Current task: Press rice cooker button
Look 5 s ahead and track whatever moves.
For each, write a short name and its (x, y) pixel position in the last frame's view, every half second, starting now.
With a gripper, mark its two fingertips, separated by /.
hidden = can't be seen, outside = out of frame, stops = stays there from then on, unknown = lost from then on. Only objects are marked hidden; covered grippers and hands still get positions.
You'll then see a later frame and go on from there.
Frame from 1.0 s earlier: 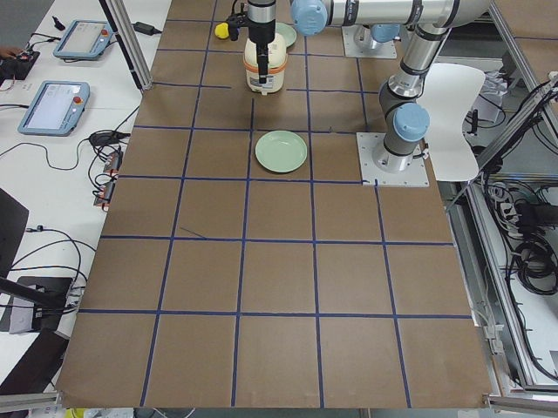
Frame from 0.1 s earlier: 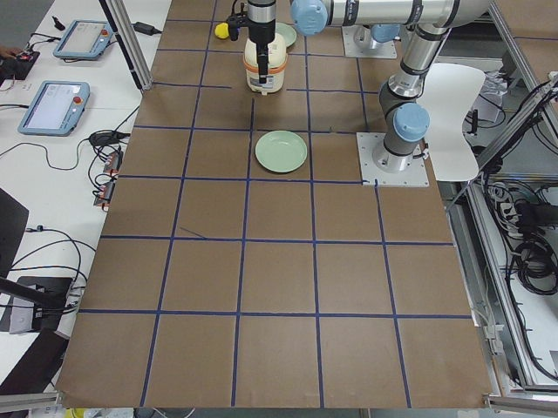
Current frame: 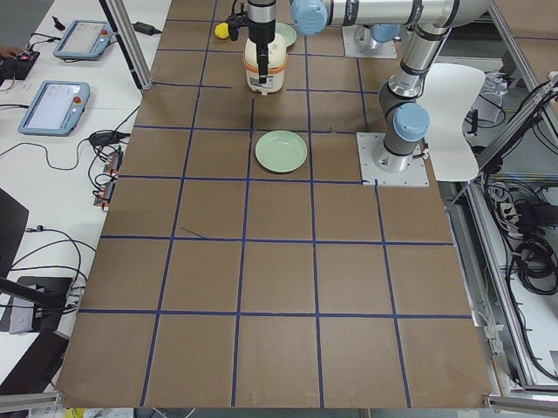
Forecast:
right black gripper (farther): (264, 35)/(264, 31) (264, 34)/(264, 32) (264, 34)/(264, 33) (264, 36)/(264, 35) (264, 38)/(264, 37) (264, 40)/(264, 40) stops

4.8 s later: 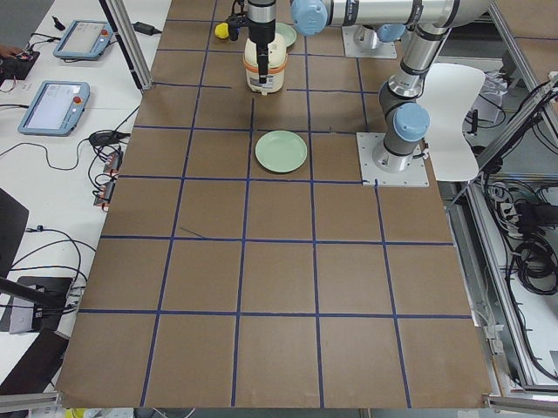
right black gripper (farther): (264, 44)/(264, 43) (264, 44)/(264, 43) (264, 43)/(264, 42) (264, 40)/(264, 39) (264, 37)/(264, 36) (264, 35)/(264, 34) stops

